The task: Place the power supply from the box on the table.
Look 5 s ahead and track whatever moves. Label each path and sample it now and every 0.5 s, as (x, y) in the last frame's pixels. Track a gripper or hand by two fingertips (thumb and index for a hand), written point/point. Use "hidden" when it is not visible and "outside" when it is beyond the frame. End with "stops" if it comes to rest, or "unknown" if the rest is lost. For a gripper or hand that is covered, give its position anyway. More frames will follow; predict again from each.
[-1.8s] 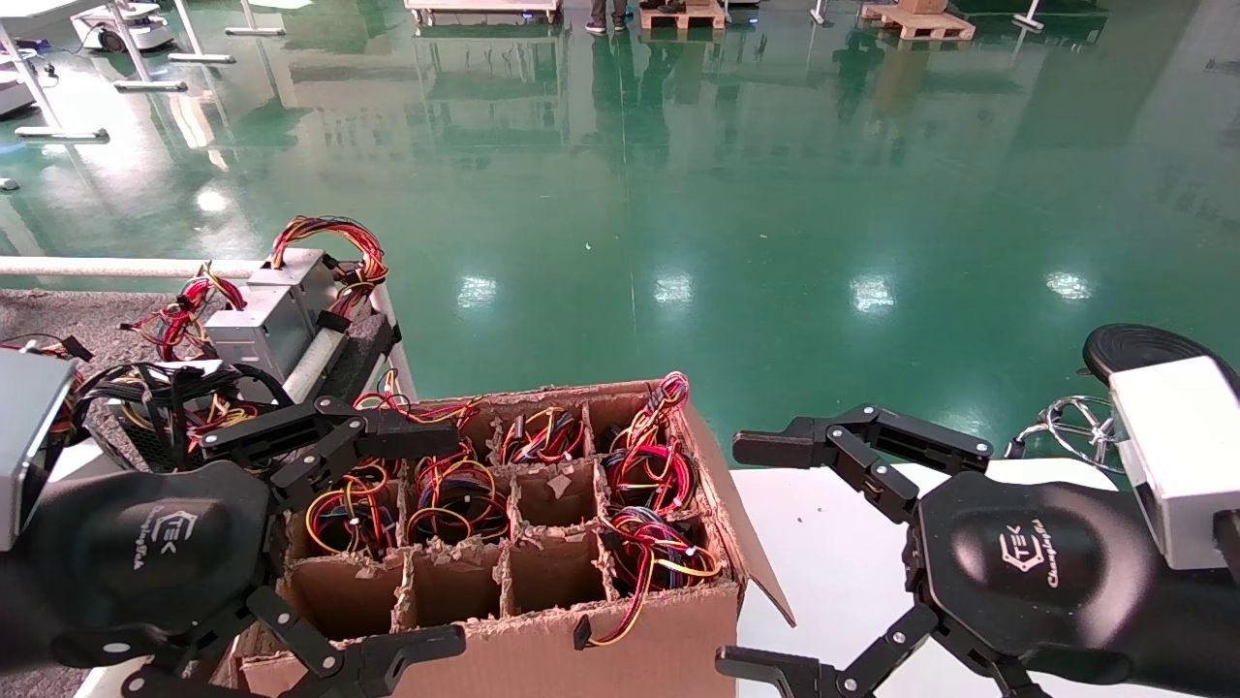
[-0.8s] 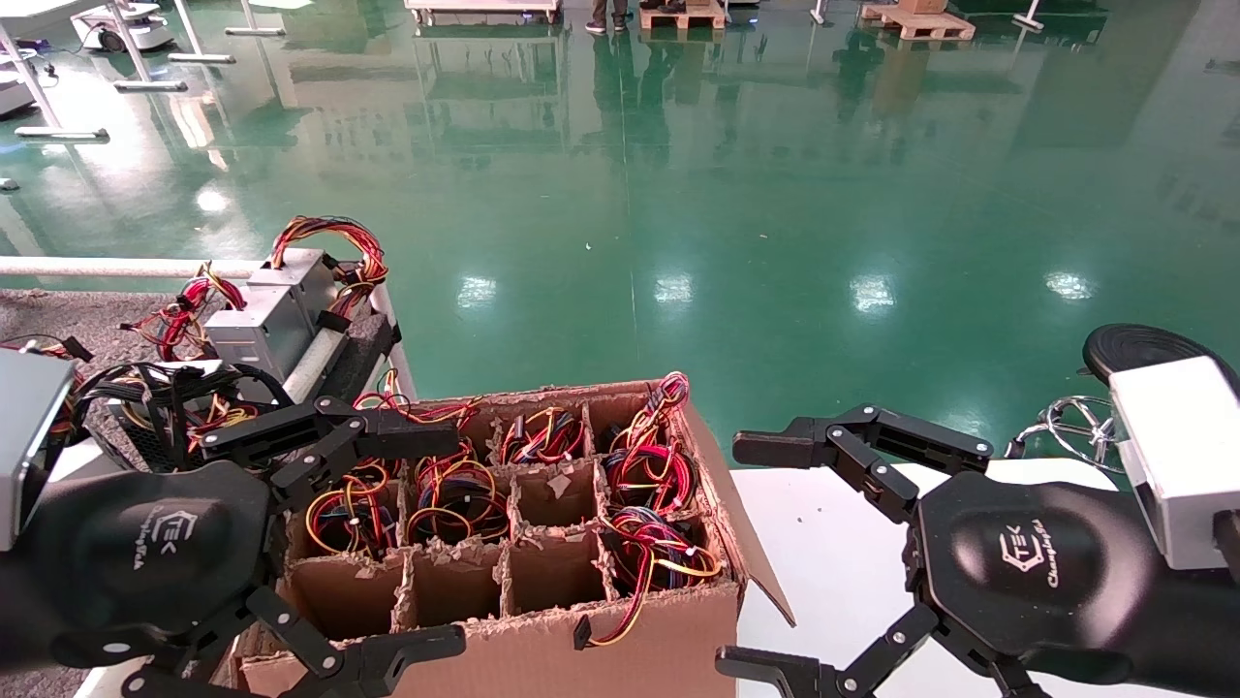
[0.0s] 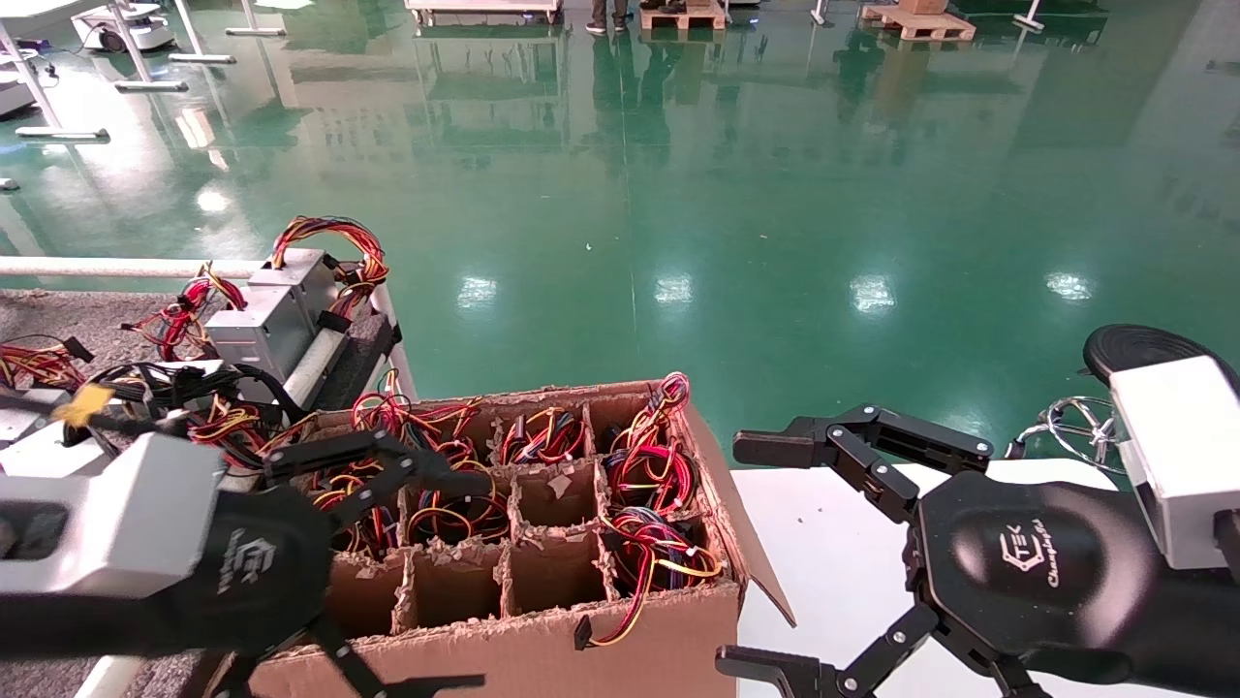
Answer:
left gripper: (490, 483)/(484, 679) (572, 363)/(562, 537) (620, 407)/(589, 574) (622, 459)/(583, 617) (628, 489)/(587, 632) (641, 473)/(600, 609) (653, 461)/(615, 592) (663, 456)/(631, 585) (671, 454)/(645, 582) (675, 465)/(651, 591) (678, 478)/(656, 591)

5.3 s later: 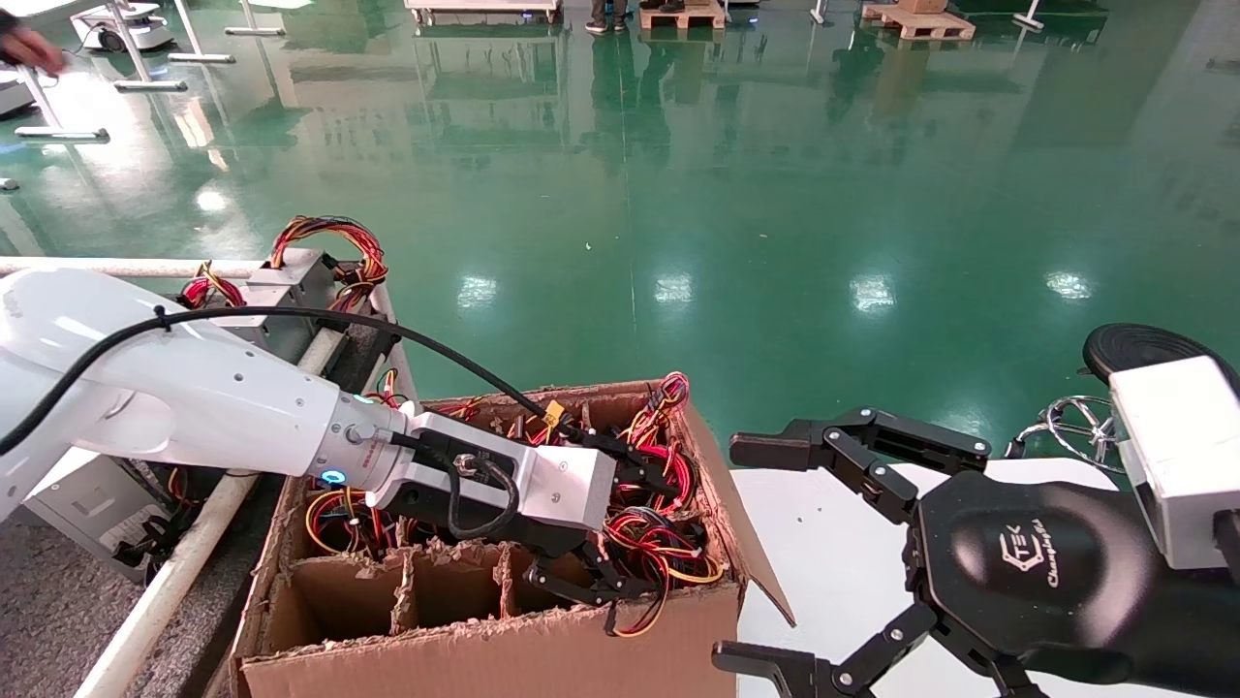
grey power supply with cables: (653, 586) (653, 586) (653, 586) (653, 578) (670, 527) (730, 427) (719, 289) (585, 105) (375, 88) (257, 107) (166, 133)
left gripper: (680, 487)/(659, 588) (697, 527)/(680, 562) (668, 527)/(661, 547) (651, 491)/(647, 508) (694, 343)/(688, 361) (742, 157)/(736, 178) outside outside outside outside outside
right gripper: (728, 450)/(711, 655) (711, 469)/(696, 622) (696, 508)/(688, 570) (694, 529)/(690, 547) stops
human hand on the left: outside (95, 81)/(89, 103) (434, 85)/(424, 107) (851, 107)/(829, 128) (1075, 171)/(1062, 192) outside outside outside outside outside outside
human hand on the right: (52, 74)/(66, 64) outside (533, 112)/(556, 112) outside outside outside outside outside outside outside outside

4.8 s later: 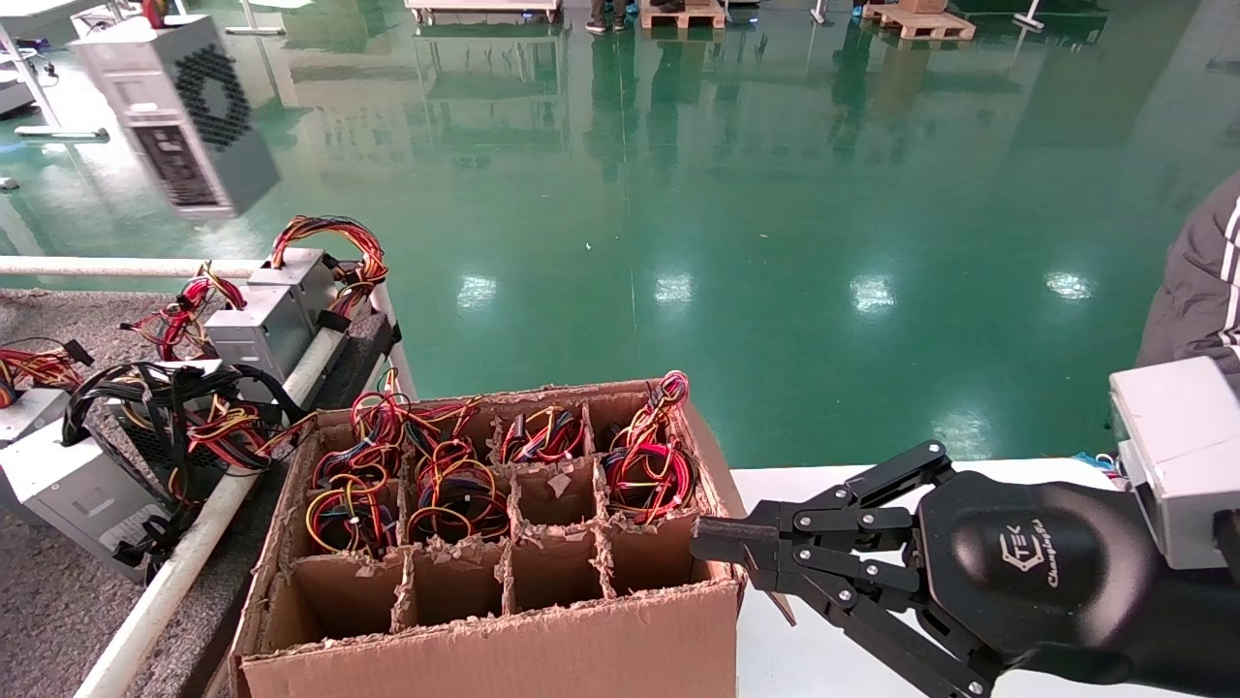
grey power supply with cables: (180, 120) (144, 152) (121, 187) (118, 226) (118, 250) (75, 254) (56, 261) (53, 268) (69, 294) (70, 321) (51, 318)

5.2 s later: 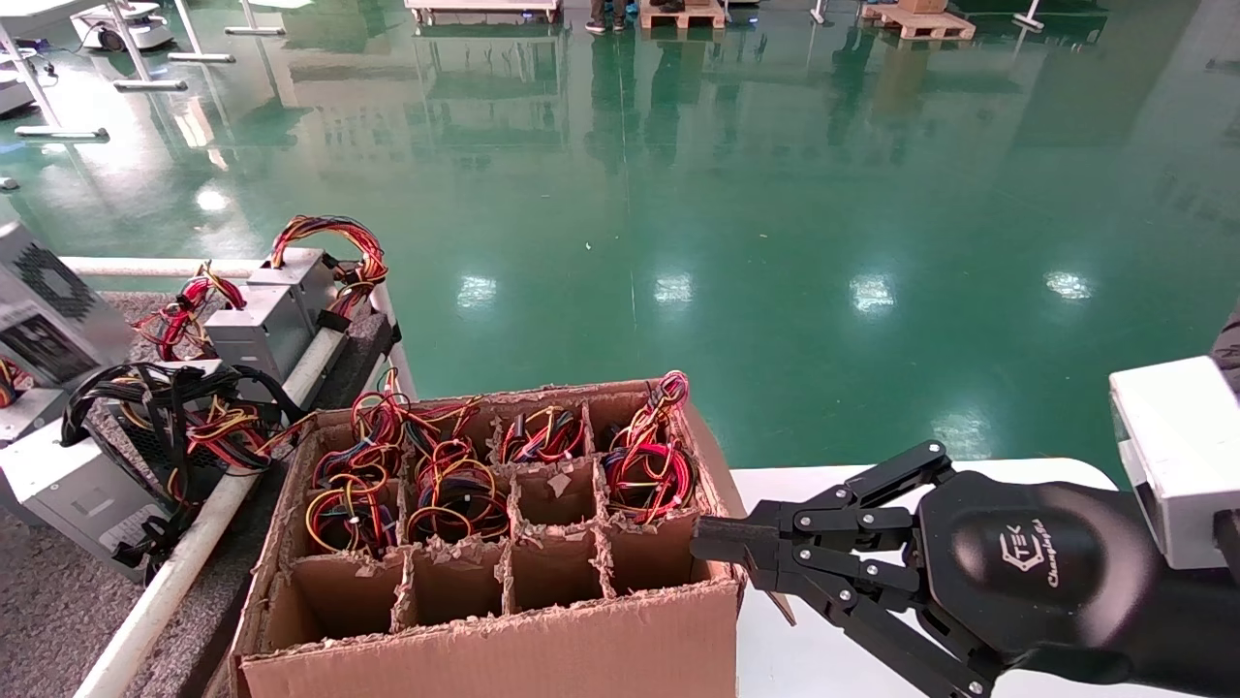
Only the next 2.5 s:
grey power supply with cables: (43, 310) (4, 268) (29, 289) (46, 312) (90, 348) (134, 383)

